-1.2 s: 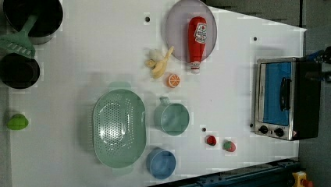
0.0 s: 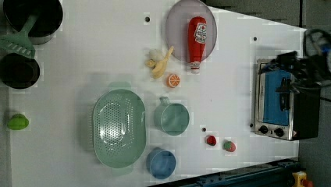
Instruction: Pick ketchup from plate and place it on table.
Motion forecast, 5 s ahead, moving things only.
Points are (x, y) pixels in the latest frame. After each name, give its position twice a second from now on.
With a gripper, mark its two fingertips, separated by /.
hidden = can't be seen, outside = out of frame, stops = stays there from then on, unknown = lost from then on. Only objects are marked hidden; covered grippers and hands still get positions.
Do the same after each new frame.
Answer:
red ketchup bottle: (197, 43) (197, 43) (197, 43) (195, 39) (193, 34) (194, 28) (200, 29) (212, 33) (224, 35) (228, 43) (230, 54)
black robot gripper: (258, 72)/(276, 90) (233, 63)/(250, 76) (208, 55)/(224, 63) (193, 48)/(209, 54) (184, 44)/(200, 48) (185, 40)/(201, 43) (194, 39)/(209, 42) (222, 41)/(235, 46) (260, 43)/(270, 51) (235, 81)/(246, 87) (228, 90)/(240, 97)

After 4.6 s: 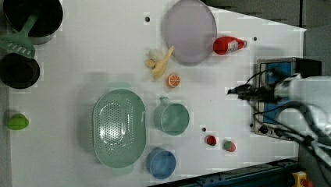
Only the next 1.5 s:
red ketchup bottle: (229, 45) (231, 57) (234, 68) (235, 75)

